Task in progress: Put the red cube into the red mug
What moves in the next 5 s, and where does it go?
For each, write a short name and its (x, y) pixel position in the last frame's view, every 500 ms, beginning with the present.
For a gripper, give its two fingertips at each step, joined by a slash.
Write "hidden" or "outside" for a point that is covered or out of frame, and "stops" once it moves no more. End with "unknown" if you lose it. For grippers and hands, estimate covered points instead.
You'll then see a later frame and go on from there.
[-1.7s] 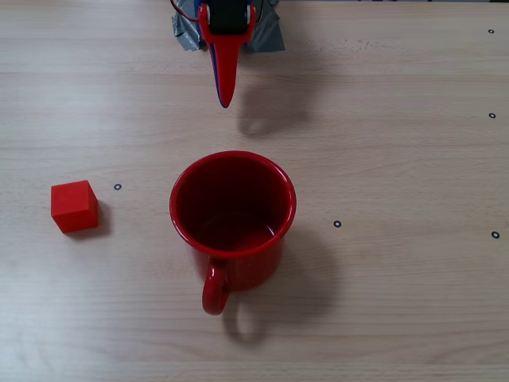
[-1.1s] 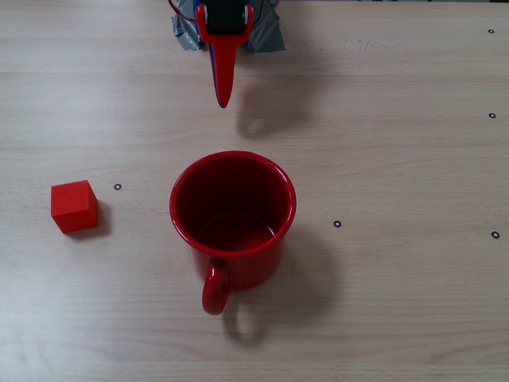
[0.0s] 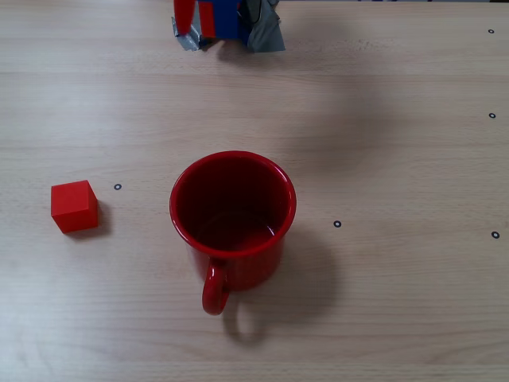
red and blue gripper: (183, 33)/(183, 35) (130, 20)/(132, 19) (57, 75)/(63, 70) (48, 119)/(55, 114) (50, 162)/(56, 155) (57, 195)/(61, 163) (61, 226)/(65, 169) (46, 243)/(61, 167) (55, 242)/(67, 175) (66, 240)/(72, 183) (77, 237)/(78, 192)

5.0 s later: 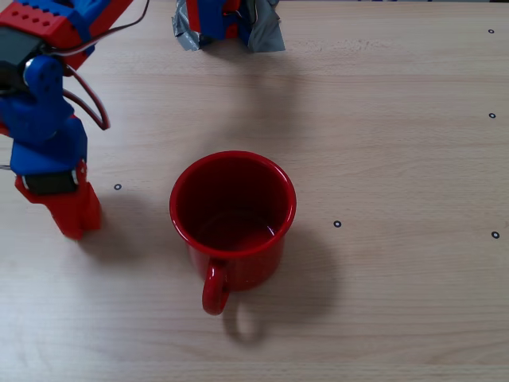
red cube: (77, 207) (76, 204) (61, 178) (50, 82) (124, 2) (188, 84) (222, 162) (234, 184) (220, 225) (215, 240) (215, 241)
red and blue gripper: (77, 237)/(78, 192) (75, 233)/(77, 189) (55, 208)/(64, 162) (35, 108)/(57, 68) (116, 18)/(128, 0) (189, 112)/(188, 73) (225, 195)/(219, 145) (237, 218)/(228, 166) (248, 238)/(227, 180) (229, 205)/(216, 153) (194, 125)/(194, 97)

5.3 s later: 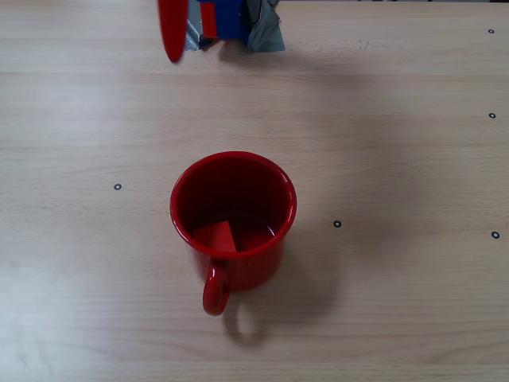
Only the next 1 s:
red and blue gripper: (174, 61)/(177, 57) (191, 15)/(191, 19) (223, 93)/(224, 95)

